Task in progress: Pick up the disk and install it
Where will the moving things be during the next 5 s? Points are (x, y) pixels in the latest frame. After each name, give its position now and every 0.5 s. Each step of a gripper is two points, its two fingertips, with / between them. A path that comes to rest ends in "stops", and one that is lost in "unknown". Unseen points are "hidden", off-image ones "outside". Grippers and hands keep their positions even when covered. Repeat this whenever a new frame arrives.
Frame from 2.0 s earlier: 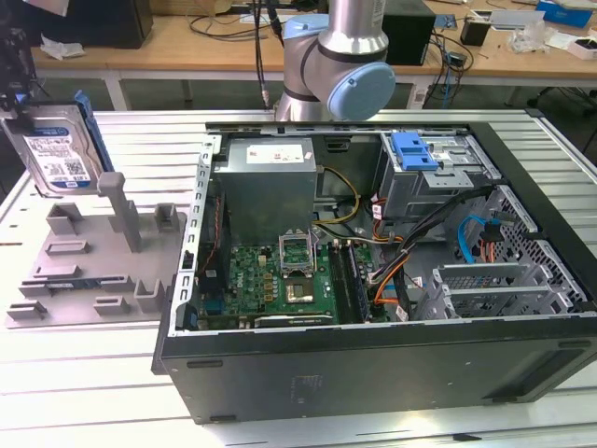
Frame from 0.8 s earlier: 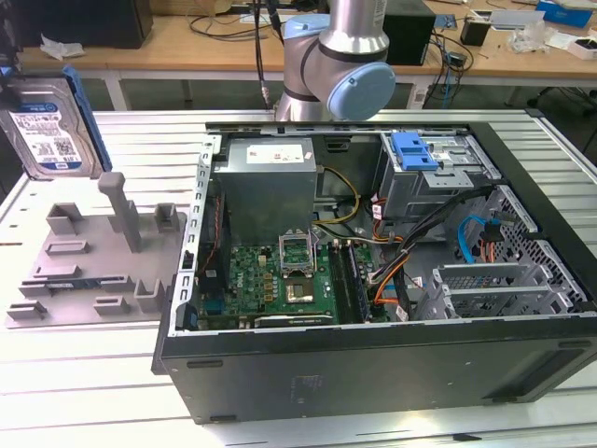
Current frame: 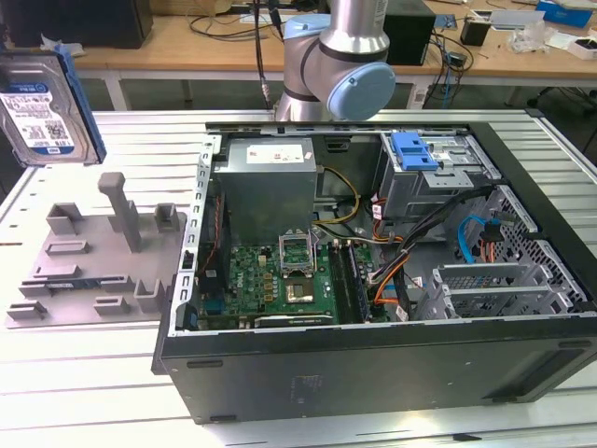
hard drive in blue caddy: (43, 109) (37, 94) (31, 81) (28, 73) (26, 70) (26, 70) (28, 70) (33, 69) (40, 69) (47, 69) (53, 69)
gripper: (4, 79)/outside outside outside outside outside outside outside outside outside (6, 33)/outside (11, 32)/outside

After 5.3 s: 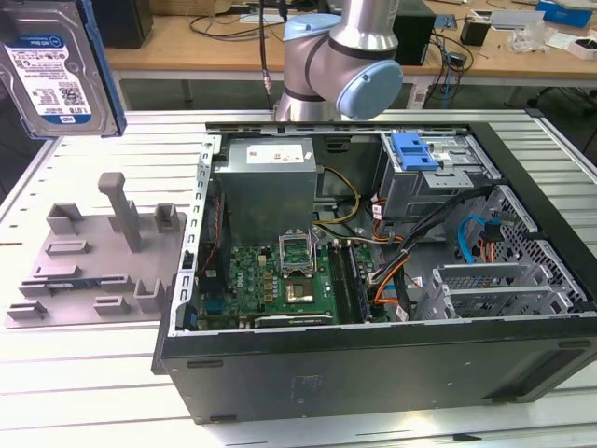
hard drive in blue caddy: (56, 69) (64, 73) (73, 77) (88, 84) (104, 92) (119, 98) (134, 105) (155, 112) (178, 120) (200, 128) (222, 135)
gripper: (13, 32)/(2, 43) (22, 35)/(11, 46) (32, 39)/(21, 50) (44, 43)/(33, 55) (66, 52)/(56, 64) (81, 58)/(72, 71) (98, 64)/(89, 78) (114, 70)/(106, 84) (135, 77)/(128, 92) (159, 85)/(154, 101) (181, 92)/(177, 108)

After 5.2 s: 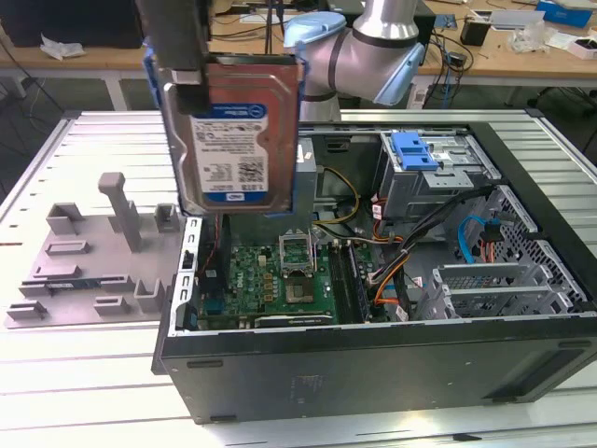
hard drive in blue caddy: (231, 138) (264, 147) (297, 156) (329, 165) (365, 173) (370, 173) (371, 174) stops
gripper: (190, 94)/(186, 111) (217, 102)/(215, 120) (247, 110)/(247, 128) (281, 117)/(283, 137) (329, 126)/(335, 147) (331, 126)/(337, 147) stops

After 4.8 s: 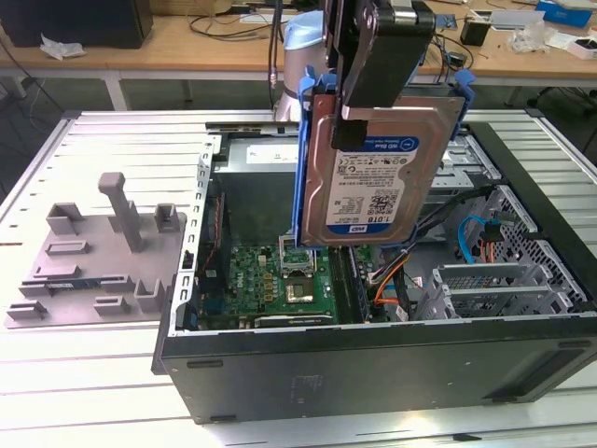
hard drive in blue caddy: (374, 171) (377, 171) (384, 172) (397, 172) (410, 172) (424, 173) (437, 173) (448, 173) (456, 173) (460, 173) (464, 173)
gripper: (334, 124)/(340, 145) (336, 124)/(342, 146) (343, 125)/(350, 146) (357, 125)/(364, 146) (371, 125)/(380, 146) (383, 125)/(393, 146) (397, 125)/(408, 146) (410, 124)/(422, 146) (419, 125)/(431, 146) (422, 125)/(433, 147) (427, 124)/(438, 147)

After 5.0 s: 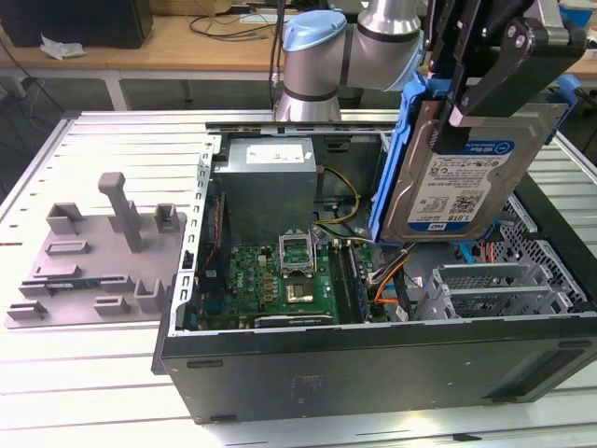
hard drive in blue caddy: (464, 173) (474, 173) (484, 174) (496, 174) (508, 175) (521, 176) (535, 178) (553, 179) stops
gripper: (427, 124)/(438, 147) (439, 124)/(450, 147) (449, 125)/(460, 147) (462, 125)/(474, 148) (474, 126)/(486, 149) (490, 127)/(503, 150) (506, 128)/(521, 152) (525, 129)/(541, 153) (531, 130)/(547, 153) stops

